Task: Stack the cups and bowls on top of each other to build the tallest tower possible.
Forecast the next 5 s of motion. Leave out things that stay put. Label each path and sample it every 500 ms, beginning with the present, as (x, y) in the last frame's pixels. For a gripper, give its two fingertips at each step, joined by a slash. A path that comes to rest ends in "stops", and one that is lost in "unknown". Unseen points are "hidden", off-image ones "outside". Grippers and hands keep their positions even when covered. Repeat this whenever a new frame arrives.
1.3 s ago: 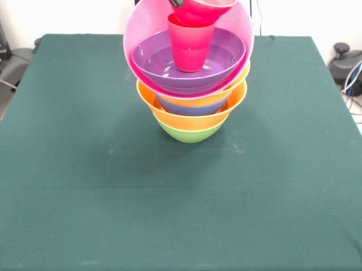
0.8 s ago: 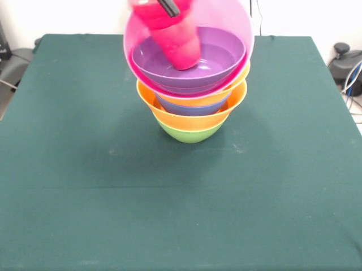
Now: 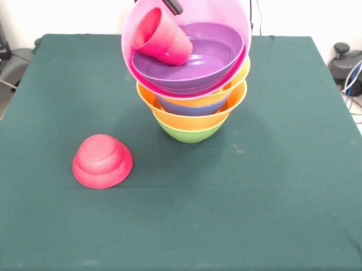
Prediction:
red plastic cup: (161, 38) (158, 47) (172, 60) stops
gripper: outside/(186, 3) outside outside outside outside outside outside (197, 18)/(156, 56) (130, 76)/(87, 112) (42, 95)/outside outside

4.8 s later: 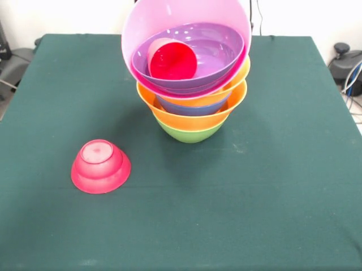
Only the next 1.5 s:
gripper: (2, 102)/outside outside outside (16, 146)/outside

